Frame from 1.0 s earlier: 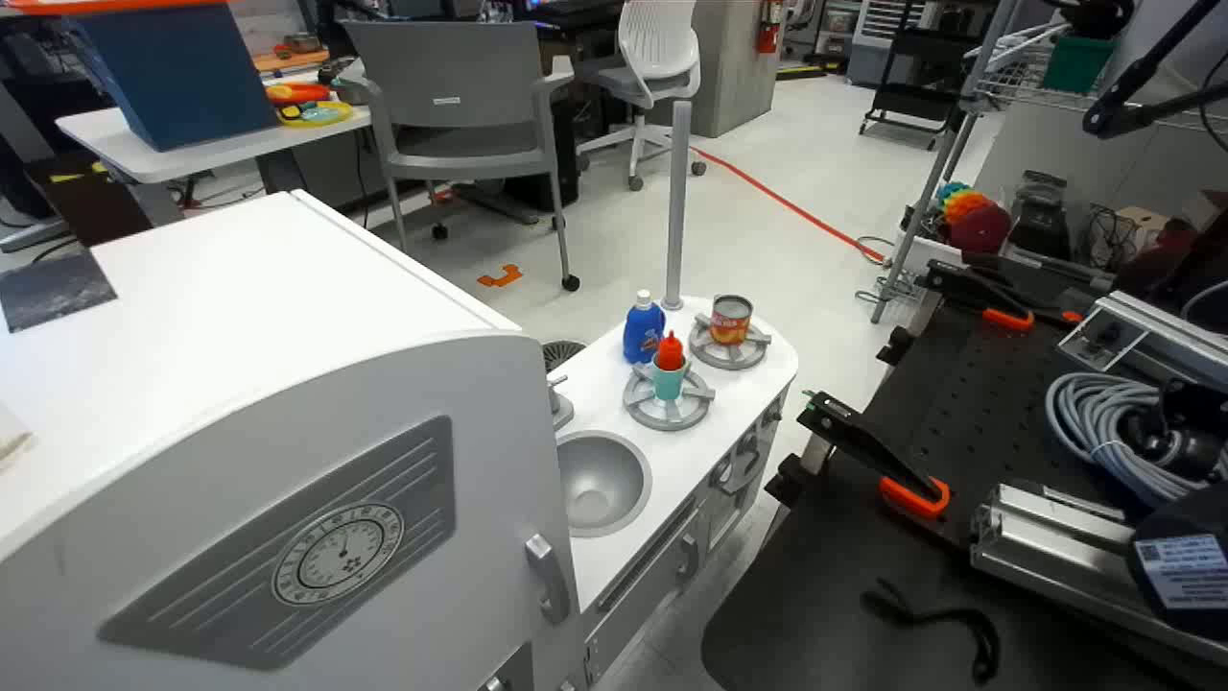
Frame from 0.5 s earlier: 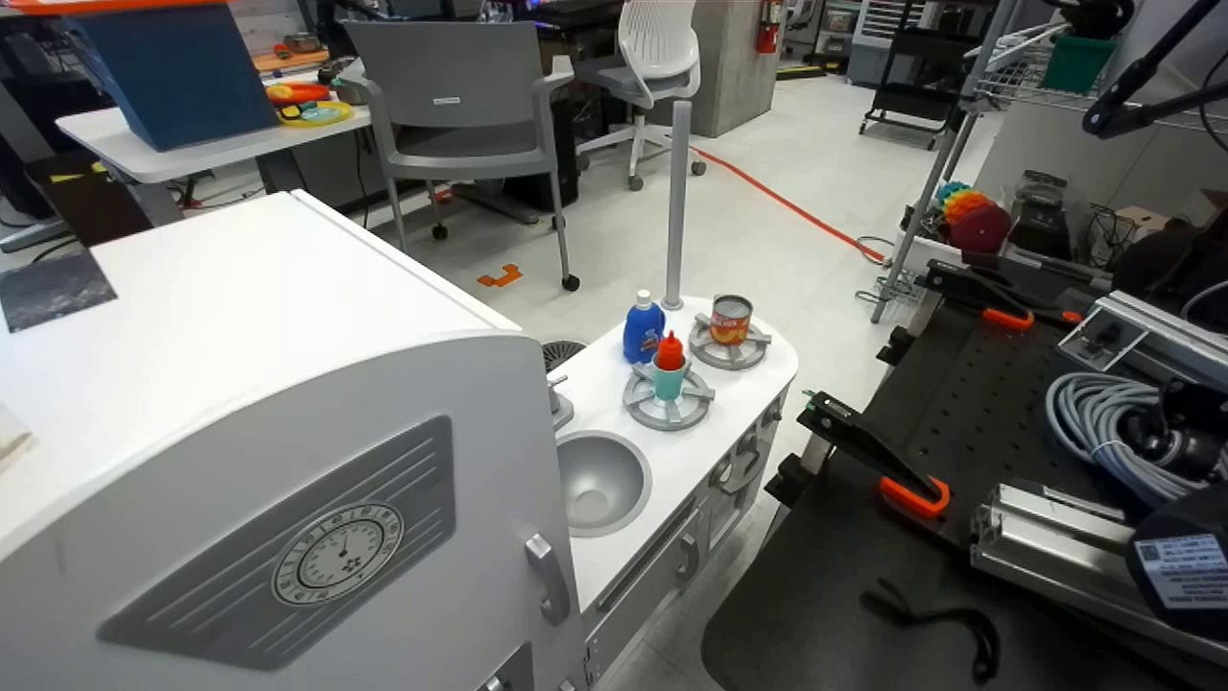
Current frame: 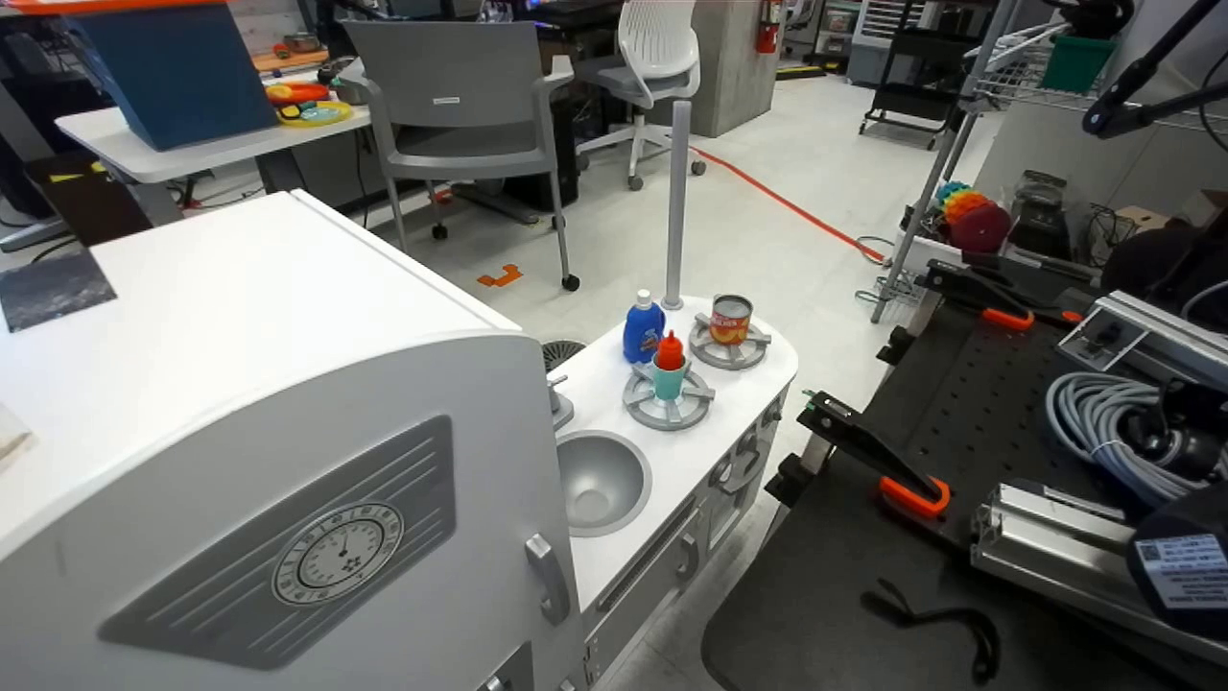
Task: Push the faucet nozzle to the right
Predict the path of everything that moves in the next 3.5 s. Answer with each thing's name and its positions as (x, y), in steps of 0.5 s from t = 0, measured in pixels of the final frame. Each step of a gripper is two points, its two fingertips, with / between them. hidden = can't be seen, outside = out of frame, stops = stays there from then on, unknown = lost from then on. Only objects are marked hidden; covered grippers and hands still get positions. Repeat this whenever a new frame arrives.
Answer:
gray toy faucet nozzle: (543, 390) (543, 390) (543, 390) (543, 390) (543, 390) (543, 390) (549, 386) (566, 370)
black robot gripper: outside outside (614, 202)/(682, 149) (522, 338)/(585, 288) (484, 409)/(545, 362) (506, 418)/(566, 372) (535, 409)/(592, 365) (560, 382)/(616, 340)

